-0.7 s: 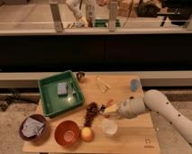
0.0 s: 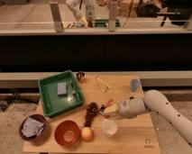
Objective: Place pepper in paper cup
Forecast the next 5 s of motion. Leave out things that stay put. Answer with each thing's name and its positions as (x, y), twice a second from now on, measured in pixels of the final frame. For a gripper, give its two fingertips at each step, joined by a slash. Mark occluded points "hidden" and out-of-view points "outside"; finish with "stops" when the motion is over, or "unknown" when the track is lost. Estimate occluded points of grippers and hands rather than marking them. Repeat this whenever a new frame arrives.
red chili pepper: (108, 108) (108, 108) (108, 108) (108, 108) (108, 108) (107, 108) (107, 108) (108, 111) (109, 115) (110, 119) (111, 123)
robot's right gripper: (109, 117)/(105, 114) (109, 117)/(104, 114) (109, 117)/(104, 113) (109, 117)/(103, 113) (110, 118)/(103, 112) (109, 117)/(104, 113) (109, 117)/(103, 112) (109, 119)/(108, 119) (111, 124)/(110, 124) (114, 129)/(113, 129) (117, 133)/(112, 134)

